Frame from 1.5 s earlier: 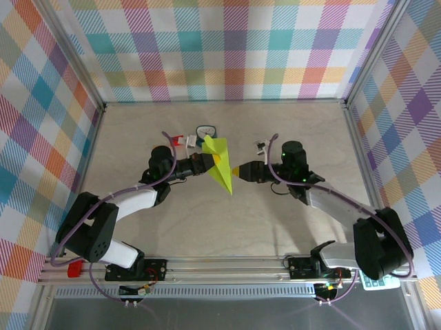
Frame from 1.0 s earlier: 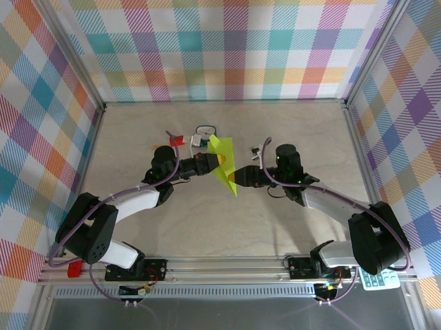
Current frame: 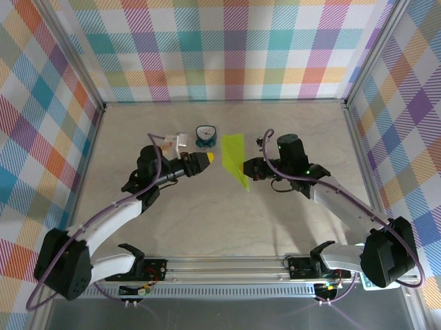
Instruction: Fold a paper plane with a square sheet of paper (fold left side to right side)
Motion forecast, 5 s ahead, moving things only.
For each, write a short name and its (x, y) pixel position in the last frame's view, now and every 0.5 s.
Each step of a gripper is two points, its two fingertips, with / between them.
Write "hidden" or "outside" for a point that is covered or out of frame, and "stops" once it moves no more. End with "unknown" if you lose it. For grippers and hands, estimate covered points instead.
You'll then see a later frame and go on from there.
lime green folded paper: (235, 158) (238, 168) (242, 178) (244, 183) (244, 183) (245, 183) (245, 184) (242, 186) (235, 186) (229, 187) (229, 188)
robot's left gripper: (206, 154)/(212, 155) (163, 163)/(178, 163) (149, 168)/(167, 166) (165, 171)/(182, 169) (203, 177)/(216, 176) (228, 178)/(239, 177) (239, 178)/(243, 178) (230, 172)/(230, 172) (221, 176)/(221, 176) (221, 181)/(221, 181) (221, 182)/(221, 182)
robot's right gripper: (241, 168)/(241, 168) (254, 172)/(255, 172) (250, 182)/(252, 180) (240, 190)/(250, 184) (257, 182)/(272, 181) (267, 177)/(286, 182) (268, 175)/(284, 182) (259, 176)/(270, 180) (244, 178)/(250, 179) (238, 176)/(242, 175) (236, 173)/(239, 172)

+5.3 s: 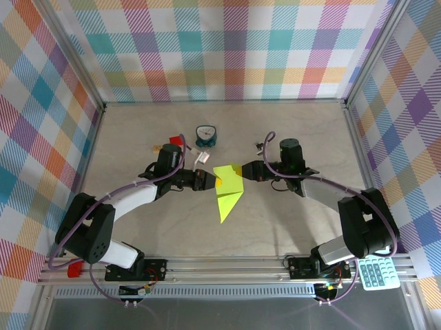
lime green folded paper: (229, 188) (231, 193) (232, 197) stops
robot's left gripper: (221, 182)/(221, 182) (219, 186)/(221, 186) (209, 182)/(215, 185) (226, 202)/(234, 210) (231, 207)/(239, 216) (229, 208)/(234, 212) (230, 210)/(232, 212) (232, 212)/(232, 212) (232, 214)/(232, 214) (231, 209)/(232, 209) (235, 206)/(235, 206)
robot's right gripper: (236, 172)/(238, 172) (237, 178)/(237, 178) (241, 182)/(241, 182) (243, 182)/(243, 183) (242, 182)/(242, 182) (241, 182)/(241, 182) (241, 183)/(241, 183) (243, 184)/(244, 185) (263, 174)/(270, 178) (261, 181)/(269, 185) (249, 187)/(257, 190)

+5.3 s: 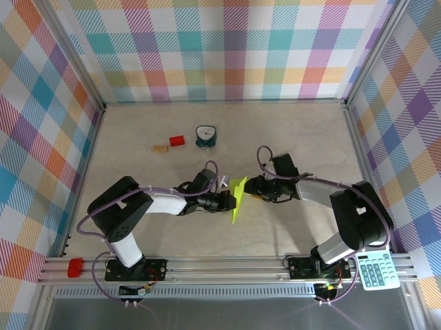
robot's left gripper: (237, 204)/(237, 204) (238, 202)/(238, 202) (239, 202)/(239, 202) (239, 202)/(239, 202) (238, 203)/(240, 202) (229, 199)/(234, 197) (232, 196)/(237, 194) (234, 196)/(235, 196) stops
robot's right gripper: (244, 192)/(251, 195) (241, 190)/(247, 193) (239, 189)/(245, 192) (238, 190)/(244, 192) stops

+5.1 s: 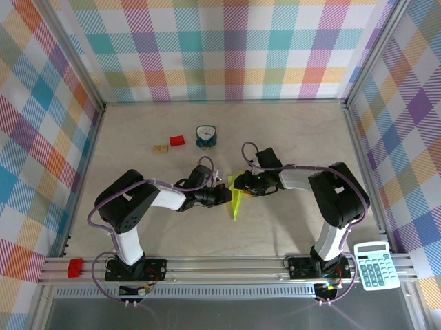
robot's left gripper: (232, 197)/(232, 197) (232, 197)/(232, 197) (232, 197)/(232, 197) (233, 198)/(234, 198) (234, 198)/(234, 198) (234, 198)/(234, 198) (234, 198)/(234, 197) (235, 197)/(235, 197) (230, 195)/(233, 195) (231, 192)/(231, 192) (241, 198)/(241, 198)

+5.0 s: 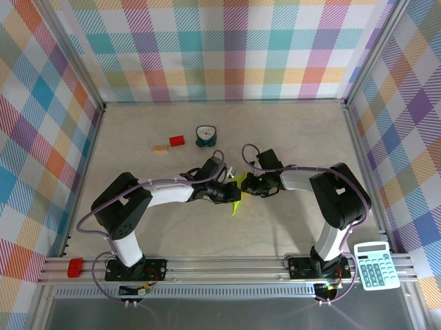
robot's left gripper: (241, 198)/(241, 198) (239, 203)/(240, 203) (238, 205)/(238, 205) (235, 209)/(235, 209) (234, 209)/(234, 209) (233, 209)/(234, 209) (233, 209)/(233, 209) (233, 209)/(233, 209) (233, 209)/(233, 209) (233, 208)/(233, 208) (232, 204)/(232, 204)
robot's right gripper: (243, 192)/(243, 192) (243, 192)/(243, 192) (242, 192)/(242, 192) (241, 189)/(241, 189) (235, 200)/(235, 200) (235, 199)/(235, 199) (239, 194)/(239, 195) (242, 187)/(242, 187) (249, 174)/(249, 174) (255, 167)/(255, 167) (243, 191)/(243, 191)

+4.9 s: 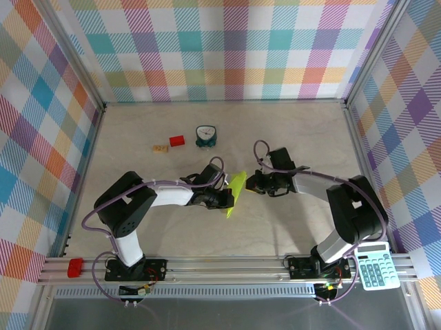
robot's left gripper: (232, 204)/(232, 204) (232, 204)/(232, 204) (232, 203)/(233, 203) (236, 198)/(236, 198) (235, 205)/(235, 205) (235, 209)/(235, 209) (233, 212)/(233, 212) (233, 213)/(233, 213) (232, 215)/(232, 215) stops
robot's right gripper: (246, 188)/(247, 188) (237, 194)/(237, 194) stops

